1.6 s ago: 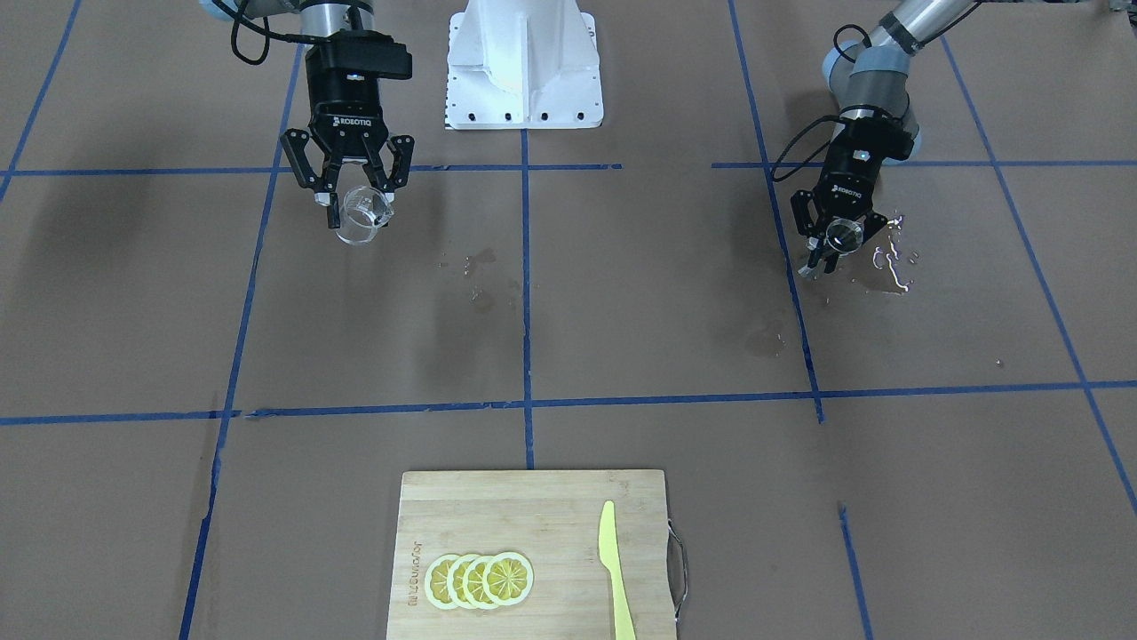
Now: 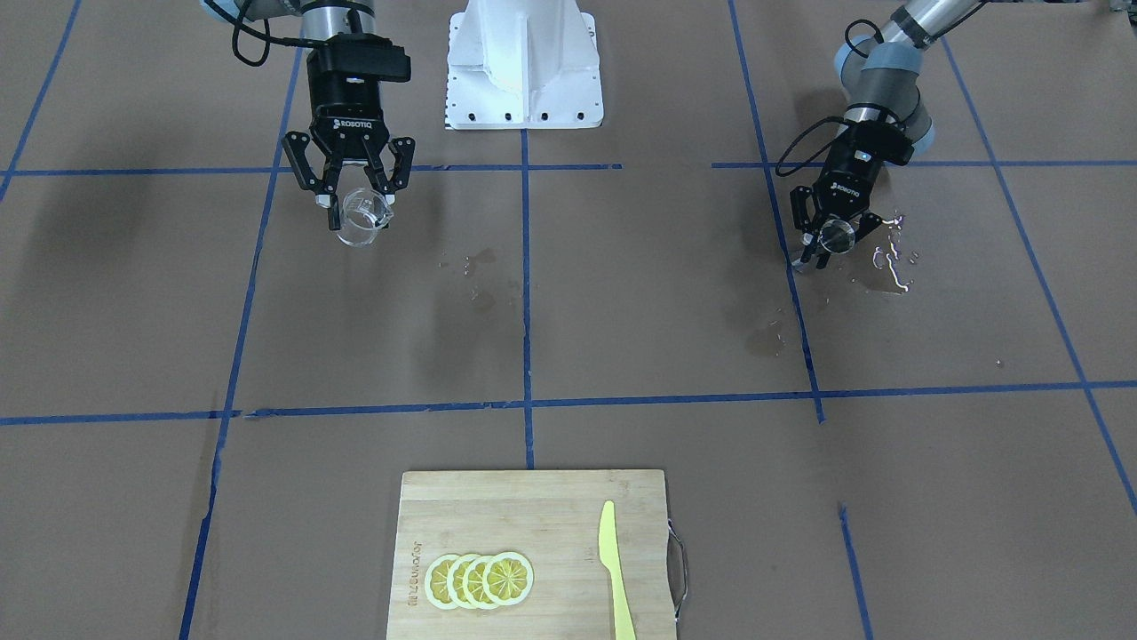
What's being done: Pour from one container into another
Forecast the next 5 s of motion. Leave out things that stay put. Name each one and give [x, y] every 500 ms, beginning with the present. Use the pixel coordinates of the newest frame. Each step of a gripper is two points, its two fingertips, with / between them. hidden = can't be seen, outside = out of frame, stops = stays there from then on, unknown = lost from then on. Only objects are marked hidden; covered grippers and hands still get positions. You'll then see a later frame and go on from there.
clear glass cup: [364, 217] [365, 216] [366, 215] [366, 214] [366, 213] [367, 212] [368, 211] [368, 210] [368, 211] [355, 216] [340, 222]
robot's left gripper: [818, 269]/[805, 264] [819, 269]/[806, 264] [818, 269]/[806, 264] [818, 270]/[806, 265] [818, 269]/[803, 263] [835, 270]/[791, 253] [838, 269]/[793, 250] [846, 252]/[800, 231] [853, 212]/[811, 185] [917, 202]/[868, 172] [1004, 235]/[946, 212]

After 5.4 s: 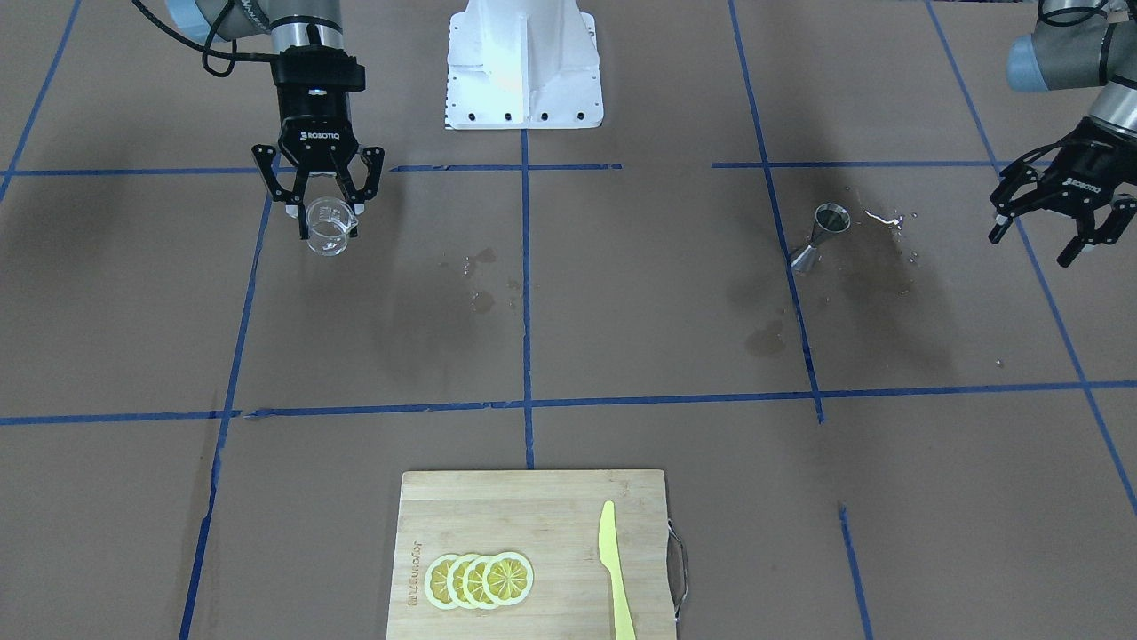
clear glass cup: [329, 226] [323, 229] [318, 232] [290, 248] [256, 268] [221, 288] stops
robot's left gripper: [1059, 265]/[994, 243] [1105, 273]/[1040, 256] [1099, 260]/[1035, 247] [1073, 234]/[1013, 217] [1074, 228]/[1014, 208] [1077, 228]/[1017, 208] stops
robot's right gripper: [351, 237]/[308, 239] [345, 241]/[302, 242] [339, 245]/[297, 246] [326, 256]/[285, 257] [289, 282]/[250, 284] [244, 301]/[207, 304] [246, 300]/[210, 303] [249, 298]/[213, 301] [250, 296]/[214, 300] [264, 284]/[208, 292] [253, 257]/[191, 270]

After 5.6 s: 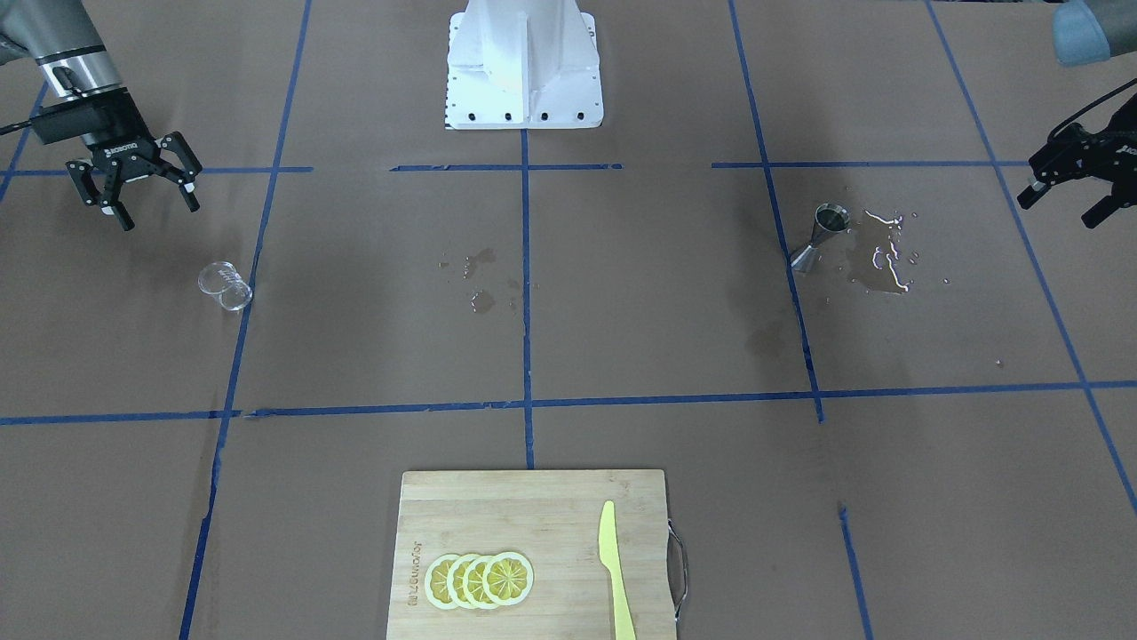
robot's left gripper: [1085, 225]/[1024, 206] [1084, 226]/[1024, 209] [1084, 225]/[1025, 208] [1085, 221]/[1026, 203] [1078, 218]/[1022, 202] [1117, 204]/[1058, 191] outside/[1103, 189] outside outside stops
robot's right gripper: [191, 213]/[130, 231] [117, 227]/[51, 244] [27, 269]/outside outside outside outside outside stops

